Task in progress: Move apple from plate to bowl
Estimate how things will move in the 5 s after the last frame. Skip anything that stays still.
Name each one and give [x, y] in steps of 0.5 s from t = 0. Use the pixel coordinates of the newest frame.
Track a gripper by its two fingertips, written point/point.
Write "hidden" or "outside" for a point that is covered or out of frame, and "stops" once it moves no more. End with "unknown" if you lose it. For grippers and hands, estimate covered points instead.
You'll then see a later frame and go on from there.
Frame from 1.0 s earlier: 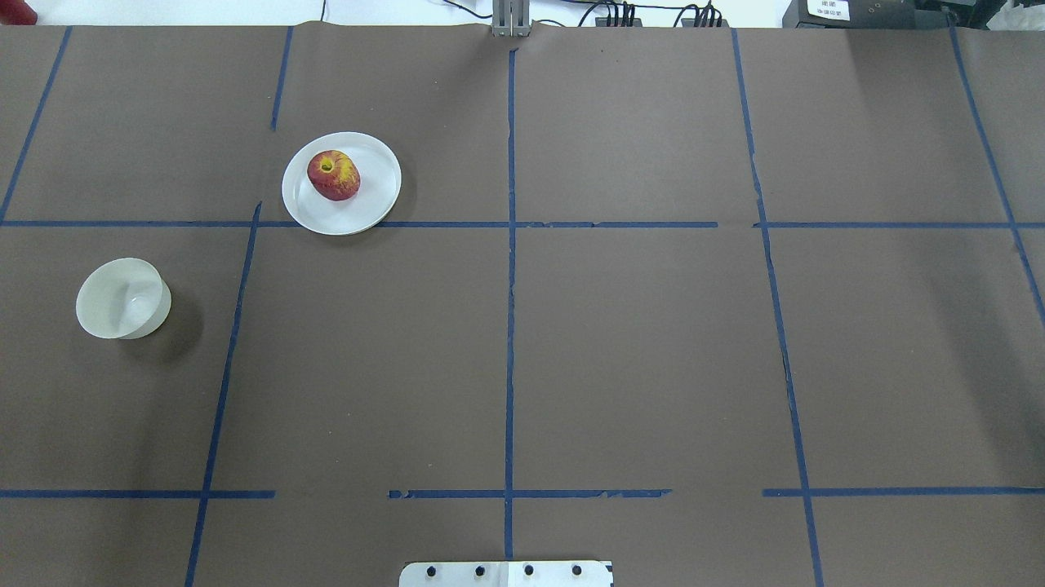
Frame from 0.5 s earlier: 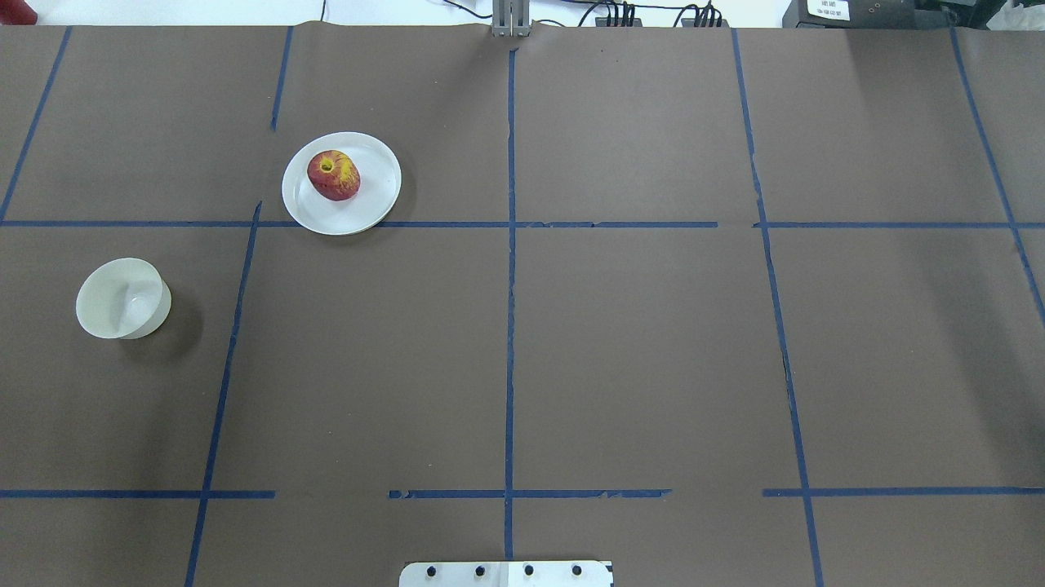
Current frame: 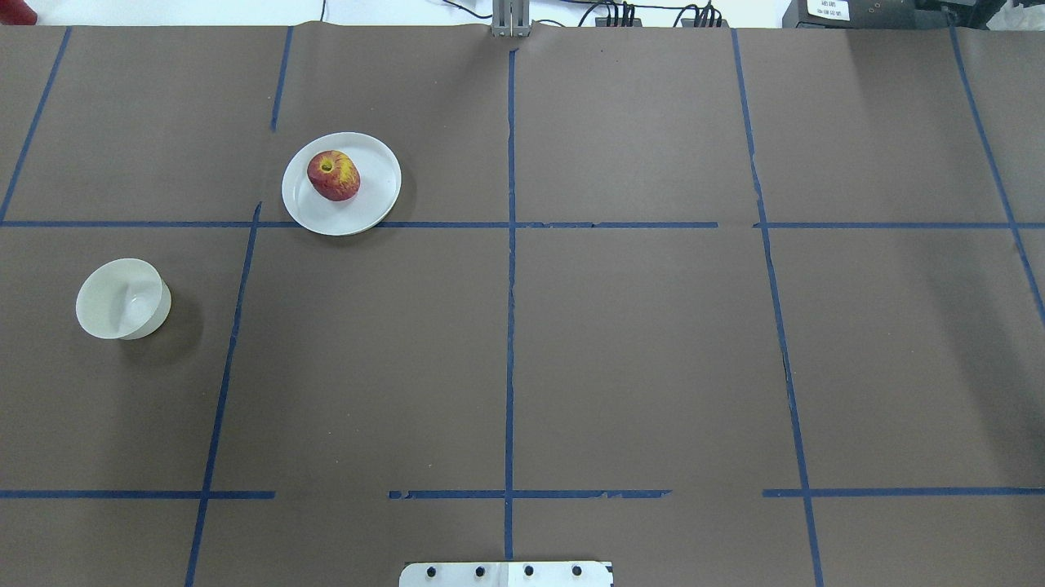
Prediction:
robot's left gripper: outside [49, 162]/[121, 159] [205, 144]/[271, 138] [295, 129]/[353, 121] [316, 147]/[372, 139] [311, 149]/[366, 143] [298, 151]/[353, 145] [298, 155]/[354, 149] [313, 170]/[368, 165] [317, 185]/[371, 181] [319, 188]/[365, 184]

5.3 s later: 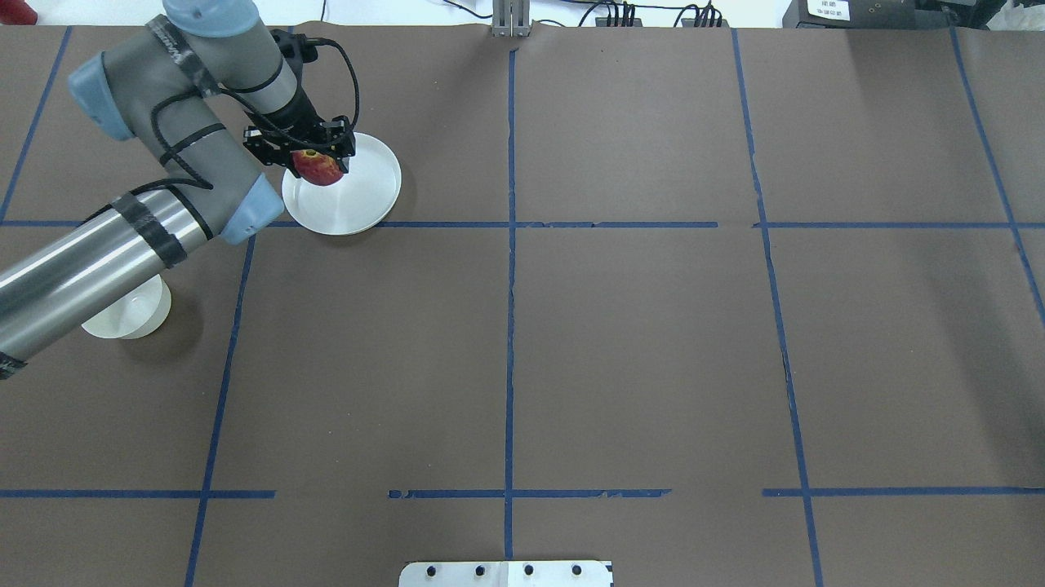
red-yellow apple: [318, 161] [219, 188] [122, 242] [95, 279] [112, 293] [120, 293] stops
robot's left gripper: [299, 172]/[341, 169] [207, 188]/[254, 188] [93, 246]/[145, 247] [76, 287]/[126, 287] [95, 301]/[143, 300] [96, 299]/[151, 299] [85, 283]/[148, 286] outside/[72, 211] outside outside outside

